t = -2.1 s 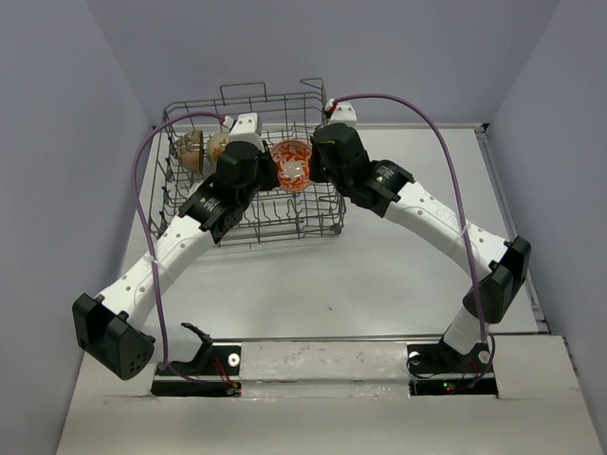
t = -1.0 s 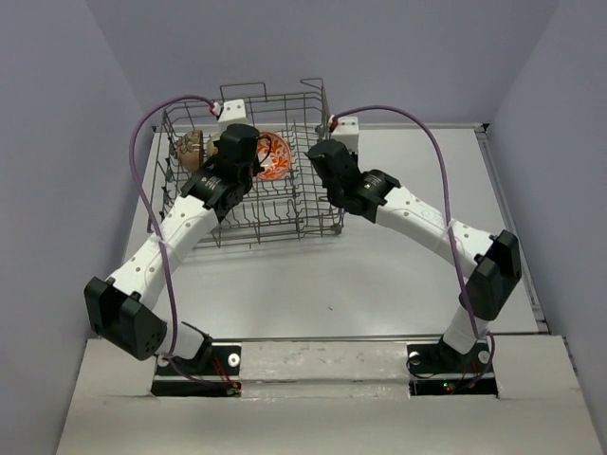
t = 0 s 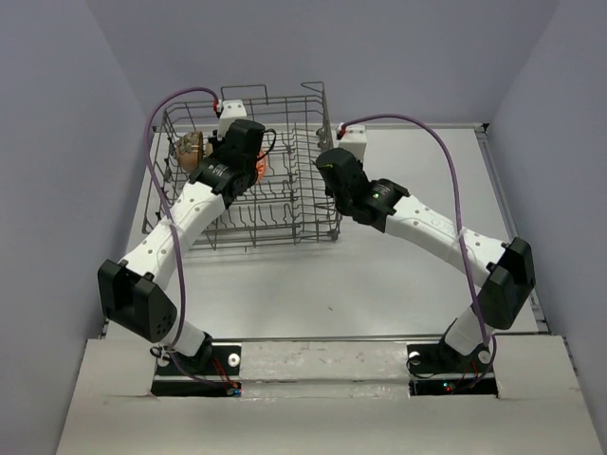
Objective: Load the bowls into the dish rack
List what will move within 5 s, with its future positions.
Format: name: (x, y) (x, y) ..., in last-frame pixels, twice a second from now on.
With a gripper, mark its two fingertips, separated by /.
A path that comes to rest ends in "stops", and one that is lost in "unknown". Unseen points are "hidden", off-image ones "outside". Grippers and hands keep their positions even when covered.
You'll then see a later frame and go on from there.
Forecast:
orange and white patterned bowl: (249, 161) (236, 162) (223, 162) (215, 165) (216, 172) (217, 180) (217, 186) (219, 187) (220, 189) (223, 191) (225, 194)
robot's left gripper: (223, 159)/(226, 158) (204, 162)/(207, 162) (201, 166)/(204, 166) (201, 167)/(203, 167) (203, 169)/(205, 170) (207, 174)/(209, 175) (210, 177)/(212, 178) (212, 179)/(213, 180) (214, 181)/(216, 182) (218, 182)/(219, 183) (222, 185)/(223, 186)
robot's right gripper: (333, 178)/(333, 178) (327, 187)/(327, 187) (324, 192)/(325, 192) (314, 203)/(330, 201) (323, 195)/(340, 194) (324, 196)/(341, 195) (326, 199)/(343, 198) (328, 202)/(346, 201) stops

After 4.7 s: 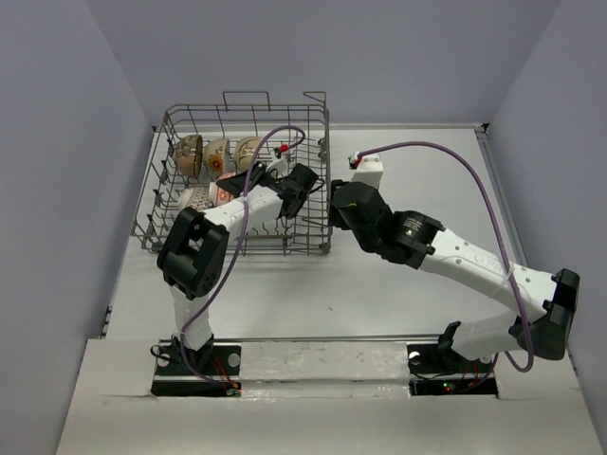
orange and white patterned bowl: (224, 192) (227, 196) (230, 198) (233, 201) (234, 203) stops
robot's left gripper: (220, 183)/(221, 184) (225, 186)/(226, 187) (230, 188)/(231, 189) (237, 189)/(239, 192) (240, 193)/(243, 197) (243, 196)/(250, 202) (240, 195)/(249, 202) (236, 197)/(249, 204) (237, 197)/(253, 205) (235, 183)/(254, 189) (232, 166)/(260, 168)
robot's right gripper: (332, 203)/(349, 202) (332, 202)/(350, 201) (334, 203)/(352, 202) (334, 203)/(352, 202) (334, 203)/(352, 202) (334, 204)/(352, 202) (333, 205)/(350, 203) (333, 205)/(350, 203) (332, 205)/(350, 204) (331, 207)/(348, 205) (333, 197)/(369, 196)

